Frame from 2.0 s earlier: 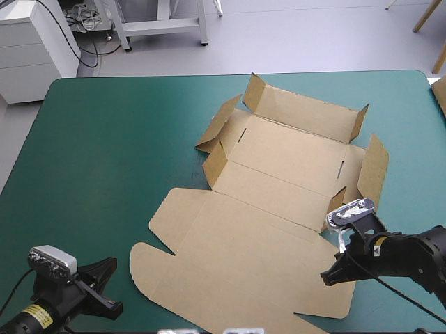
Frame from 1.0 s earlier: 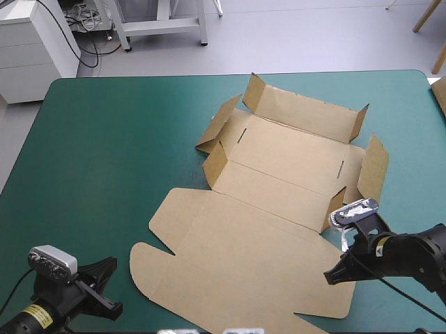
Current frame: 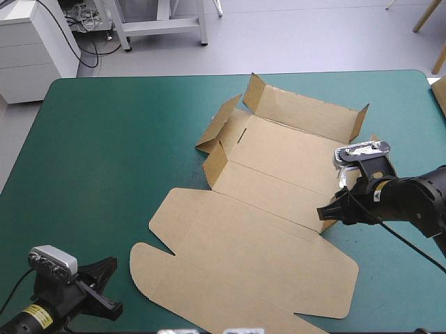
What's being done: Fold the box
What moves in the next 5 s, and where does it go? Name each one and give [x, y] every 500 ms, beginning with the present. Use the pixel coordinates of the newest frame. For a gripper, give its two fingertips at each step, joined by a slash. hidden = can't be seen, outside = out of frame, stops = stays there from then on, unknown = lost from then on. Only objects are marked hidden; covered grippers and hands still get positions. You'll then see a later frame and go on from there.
brown cardboard box: [267, 211] [267, 211] [267, 211] [267, 211] [267, 211] [267, 211] [267, 212] [281, 210] [288, 201] [277, 200] [243, 224]
right gripper: [346, 221]/[363, 214] [344, 217]/[362, 215] [328, 204]/[351, 208] [330, 195]/[353, 200] [327, 200]/[349, 205] [325, 206]/[346, 209] [329, 211]/[338, 213] [345, 197]/[349, 197] [343, 173]/[347, 172] [312, 154]/[316, 151] [262, 158]/[265, 154]

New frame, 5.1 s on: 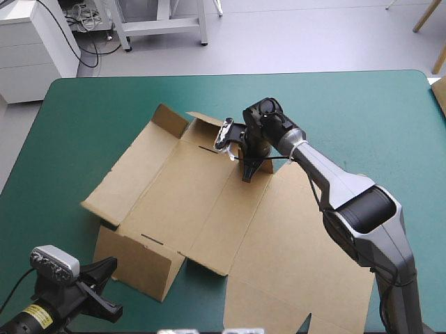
brown cardboard box: [239, 228] [225, 243] stops
left gripper: [113, 258]/[116, 261] [113, 258]/[116, 261] [113, 258]/[116, 261] [113, 258]/[116, 261] [113, 258]/[116, 261] [113, 258]/[116, 261] [113, 258]/[116, 261] [113, 258]/[123, 264] [112, 258]/[134, 270] [117, 237]/[136, 248] [123, 204]/[131, 210]
right gripper: [256, 159]/[259, 155] [228, 175]/[228, 171] [242, 155]/[246, 146] [256, 134]/[265, 121] [276, 139]/[287, 125] [304, 189]/[312, 180] [333, 239]/[338, 235] [345, 260]/[349, 258] stops

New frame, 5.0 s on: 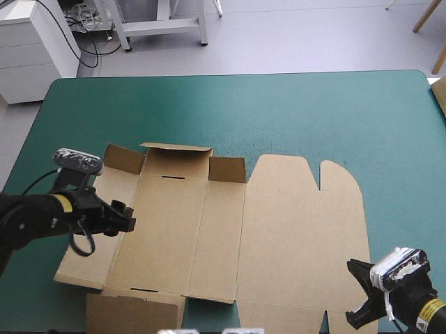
brown cardboard box: [224, 244] [224, 244] [224, 244] [224, 244] [223, 242] [221, 223] [227, 216] [239, 218] [242, 223] [240, 231] [238, 233]
left gripper: [123, 205]/[132, 211] [96, 177]/[105, 184] [85, 202]/[89, 218] [87, 231]/[104, 234] [99, 242]/[107, 243] [105, 196]/[110, 197] [132, 159]/[136, 161] [169, 142]/[171, 145] [191, 143]/[192, 147] [198, 151]/[199, 156] [199, 155]/[199, 159]

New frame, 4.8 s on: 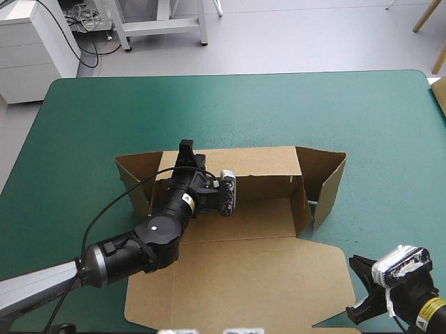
right gripper: [349, 260]/[355, 256] [340, 267]/[360, 253] [332, 202]/[351, 190] [324, 135]/[342, 126] [315, 102]/[330, 97] [309, 127]/[320, 127] [309, 147]/[318, 146] [309, 168]/[316, 166] [306, 201]/[310, 198] [288, 207]/[292, 204] [280, 203]/[285, 200]

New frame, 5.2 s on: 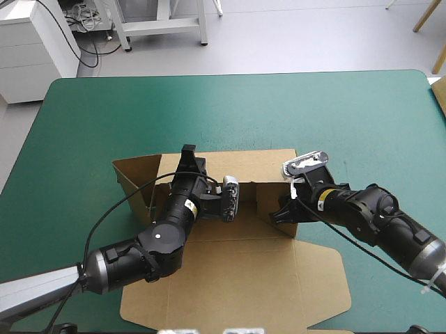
brown cardboard box: [231, 236] [229, 235] [232, 232] [236, 230] [247, 225] [254, 217] stops
left gripper: [199, 159]/[200, 163] [203, 159]/[203, 170] [211, 160]/[208, 182] [214, 161]/[210, 185] [151, 143]/[161, 160] [105, 214]/[114, 221] [74, 270]/[79, 272] [71, 286]/[74, 288] stops
right gripper: [279, 201]/[284, 199] [287, 198]/[295, 196] [291, 193]/[297, 192] [295, 189]/[300, 188] [299, 176]/[304, 175] [295, 153]/[300, 152] [290, 150]/[295, 149] [287, 163]/[294, 161] [281, 147]/[296, 142] [284, 149]/[302, 145] [288, 157]/[309, 152]

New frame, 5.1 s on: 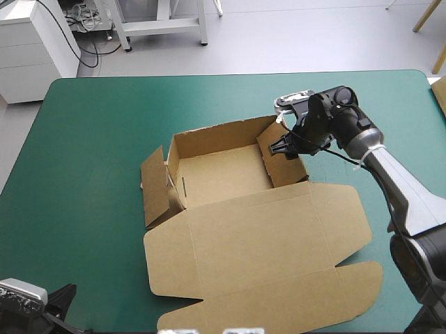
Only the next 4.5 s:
brown cardboard box: [254, 219] [255, 218] [261, 216] [268, 203] [274, 194] [277, 195] [277, 194] [277, 193] [275, 191] [269, 190]
left gripper: [71, 285]/[75, 287] [71, 285]/[75, 287] [71, 284]/[76, 287] [77, 279]/[94, 285] [80, 266]/[107, 274] [88, 225]/[112, 227] [119, 185]/[127, 188] [137, 175]/[142, 178] [154, 167]/[156, 171] [168, 162]/[170, 167]
right gripper: [289, 158]/[310, 153] [287, 164]/[304, 159] [297, 155]/[302, 154] [314, 139]/[319, 138] [328, 127]/[334, 125] [332, 127]/[338, 126] [333, 127]/[339, 126] [333, 127]/[338, 126] [329, 125]/[335, 124] [317, 125]/[322, 124]

